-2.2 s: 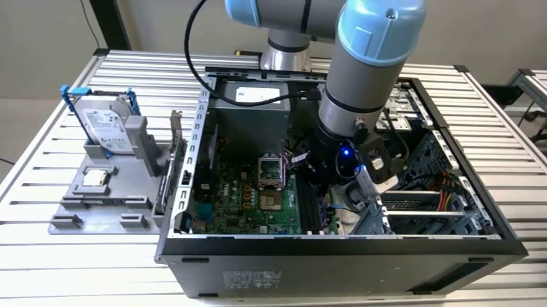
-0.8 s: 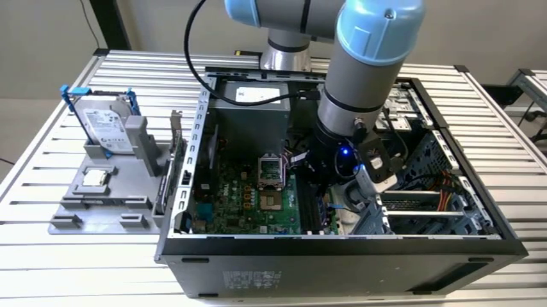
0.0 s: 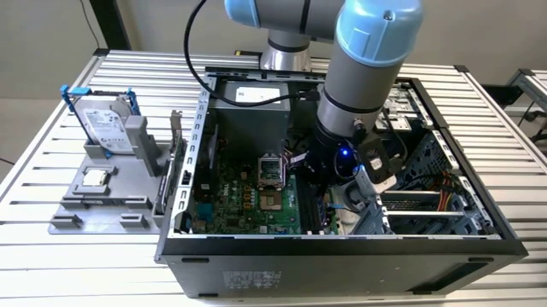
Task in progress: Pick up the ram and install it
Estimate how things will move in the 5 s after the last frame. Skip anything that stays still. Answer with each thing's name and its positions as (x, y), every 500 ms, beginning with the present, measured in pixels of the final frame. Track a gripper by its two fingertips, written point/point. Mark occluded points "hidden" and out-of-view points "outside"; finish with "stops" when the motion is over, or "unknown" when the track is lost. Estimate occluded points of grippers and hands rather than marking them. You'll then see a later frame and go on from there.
gripper: (318, 193)/(318, 193) (318, 193)/(318, 193) (318, 192)/(318, 192) (318, 192)/(318, 192) (318, 192)/(318, 192) (317, 193)/(317, 193) (317, 194)/(317, 194) (317, 194)/(317, 194) (341, 191)/(295, 189) (342, 190)/(295, 189) (344, 186)/(296, 185)

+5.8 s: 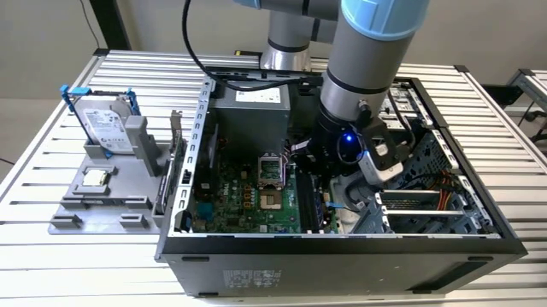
gripper: (346, 181)/(298, 179) (338, 182)/(305, 181) (321, 184)/(321, 184) stops

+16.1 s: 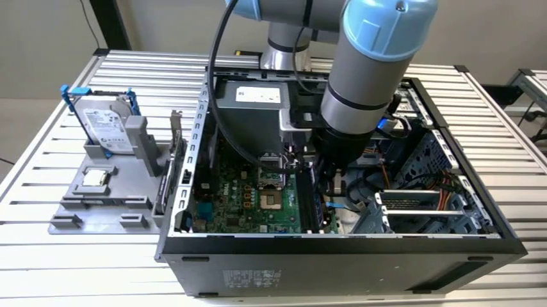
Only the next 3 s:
gripper: (319, 190)/(319, 190) (317, 192)/(317, 192) (316, 194)/(316, 194) (318, 189)/(318, 189) (320, 183)/(320, 183) (320, 179)/(320, 179) (321, 174)/(321, 174)

